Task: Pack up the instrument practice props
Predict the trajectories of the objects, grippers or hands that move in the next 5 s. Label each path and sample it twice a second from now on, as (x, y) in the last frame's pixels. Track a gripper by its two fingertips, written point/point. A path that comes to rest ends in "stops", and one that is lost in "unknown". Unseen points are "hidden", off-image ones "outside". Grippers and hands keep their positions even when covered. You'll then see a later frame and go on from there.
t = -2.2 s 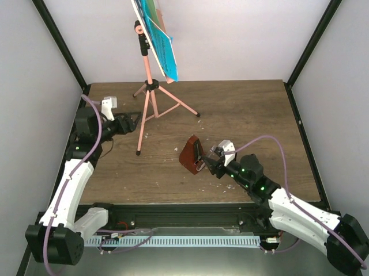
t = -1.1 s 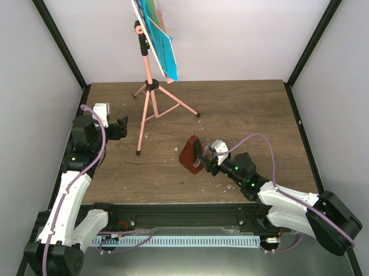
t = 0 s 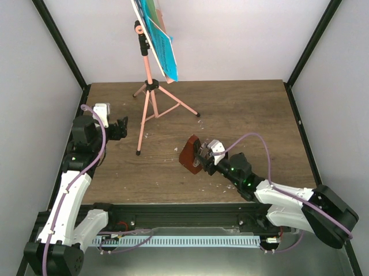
robot's left gripper: (109, 117)/(127, 118) (109, 117)/(127, 118) (109, 117)/(127, 118) (109, 117)/(127, 118) (109, 117)/(127, 118) (109, 117)/(127, 118) (110, 117)/(128, 118) (110, 117)/(128, 118) (110, 117)/(128, 118) (113, 118)/(132, 119) (173, 135)/(188, 143)
robot's right gripper: (195, 154)/(205, 145) (194, 153)/(204, 144) (193, 152)/(203, 144) (192, 151)/(201, 143) (191, 150)/(201, 142) (191, 151)/(201, 142) (190, 151)/(200, 142) (189, 152)/(200, 142) (188, 158)/(203, 144) (196, 149)/(214, 136) (221, 127)/(240, 128)

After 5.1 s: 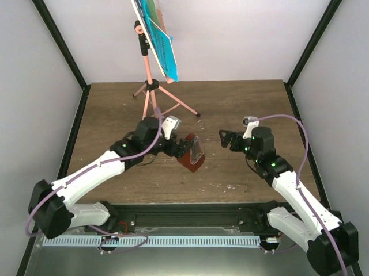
brown wooden metronome: (191, 153) (191, 153) (190, 153) (188, 153) (190, 155) (193, 155) (194, 154) (195, 155) (195, 156) (195, 161) (192, 165)
robot's left gripper: (177, 136)/(192, 144) (189, 136)/(200, 144) (189, 137)/(198, 143) (182, 139)/(198, 145) (188, 150)/(203, 156) (177, 135)/(193, 145) (189, 137)/(201, 152) (197, 136)/(204, 152) (198, 140)/(204, 154) (198, 143)/(203, 154) (185, 146)/(191, 151)
robot's right gripper: (220, 131)/(239, 133) (220, 137)/(237, 140) (219, 138)/(236, 141) (208, 157)/(223, 157) (195, 174)/(210, 169) (207, 160)/(225, 160) (209, 155)/(224, 152) (209, 159)/(224, 156) (210, 160)/(225, 157) (211, 161)/(225, 157) (201, 175)/(214, 168)

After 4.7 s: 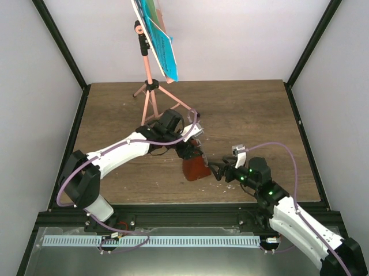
brown wooden metronome: (195, 162) (190, 166) (190, 166) (189, 166) (189, 165) (186, 166) (183, 168) (183, 169) (183, 169) (188, 167) (207, 156)
clear plastic metronome cover: (202, 154) (193, 152) (193, 152) (193, 152) (193, 152) (192, 155) (190, 160) (190, 161) (190, 161) (194, 160) (212, 153)
robot's left gripper: (196, 145)/(201, 154) (184, 146)/(190, 151) (184, 146)/(190, 151) (184, 146)/(190, 151) (184, 144)/(190, 150) (186, 148)/(192, 156) (182, 152)/(189, 165) (162, 127)/(173, 141) (138, 116)/(155, 124) (135, 115)/(152, 122) (126, 114)/(146, 119)
robot's right gripper: (209, 164)/(223, 158) (196, 180)/(210, 171) (192, 183)/(207, 171) (191, 183)/(205, 171) (195, 179)/(205, 171) (191, 175)/(207, 163) (197, 170)/(211, 157) (194, 157)/(204, 143) (178, 160)/(181, 146) (178, 167)/(184, 153) (200, 145)/(217, 141)

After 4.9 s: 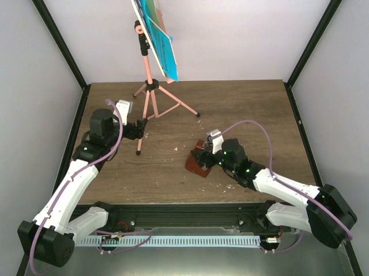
brown wooden metronome: (199, 159) (227, 147) (239, 140) stops
clear plastic metronome cover: (206, 156) (229, 144) (240, 138) stops
pink tripod music stand: (155, 72) (155, 72) (155, 72) (155, 72) (155, 72) (155, 72) (155, 72) (155, 72) (155, 75) (165, 81) (168, 82)
blue music sheet: (160, 40) (160, 40) (160, 40) (160, 40) (160, 40) (160, 40) (160, 40) (160, 42) (155, 52) (166, 65) (166, 69)
yellow music sheet: (153, 12) (153, 12) (153, 12) (153, 12) (153, 12) (153, 12) (153, 12) (153, 13) (157, 20) (180, 28) (181, 31)
robot's left gripper: (127, 114)/(147, 119) (127, 114)/(146, 119) (126, 115)/(146, 120) (125, 116)/(144, 121) (133, 96)/(150, 97) (143, 78)/(154, 78) (149, 70)/(156, 73) (151, 71)/(155, 73) (157, 87)/(159, 89) (176, 104)/(177, 107) (176, 106)/(180, 115)
robot's right gripper: (192, 151)/(207, 144) (223, 135)/(242, 138) (235, 129)/(255, 135) (239, 124)/(260, 129) (230, 124)/(251, 124) (224, 127)/(242, 123) (217, 126)/(235, 121) (216, 125)/(233, 120) (211, 125)/(226, 116) (193, 124)/(200, 110) (181, 117)/(185, 103)

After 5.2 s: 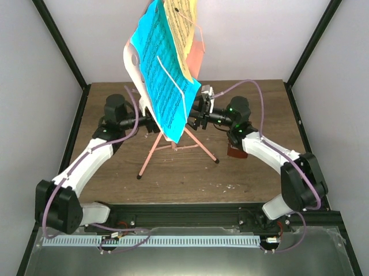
pink tripod music stand: (168, 82) (168, 82) (165, 78) (163, 74) (168, 63) (164, 61) (164, 61) (164, 61) (164, 61) (164, 61) (168, 63)
blue music sheet: (165, 69) (165, 69) (155, 63) (145, 57) (140, 44) (133, 42) (132, 42) (132, 42) (132, 42) (132, 42) (135, 43)
yellow music sheet: (182, 32) (181, 32) (185, 31) (189, 30) (197, 26) (192, 25) (190, 25) (190, 25) (190, 25) (190, 25) (198, 27)
robot's left gripper: (168, 106)/(174, 117) (113, 90)/(130, 93) (100, 108)/(121, 109) (94, 109)/(117, 110) (96, 109)/(119, 111) (96, 109)/(119, 111) (97, 110)/(120, 112) (97, 110)/(120, 112) (98, 110)/(121, 113) stops
robot's right gripper: (178, 115)/(183, 102) (169, 111)/(172, 100) (162, 113)/(163, 109) (163, 103)/(166, 100) (170, 88)/(174, 87) (166, 86)/(173, 85) (162, 94)/(185, 88) (185, 108)/(199, 100) (173, 98)/(180, 87) (165, 88)/(169, 80) (168, 89)/(170, 86)

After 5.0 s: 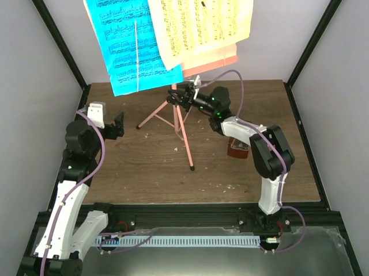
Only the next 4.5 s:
pink tripod music stand: (169, 63) (191, 66) (182, 67) stops
blue music sheet: (135, 43) (151, 37) (144, 37) stops
yellow music sheet: (198, 27) (222, 32) (208, 35) stops
robot's right gripper: (170, 90)/(171, 87) (183, 88)/(187, 86) (174, 88)/(178, 86) (173, 113)/(190, 104) (206, 121)/(225, 111) (271, 88)/(288, 94) (263, 83)/(271, 75) (247, 75)/(253, 68) (243, 69)/(246, 64) (240, 57)/(242, 53)

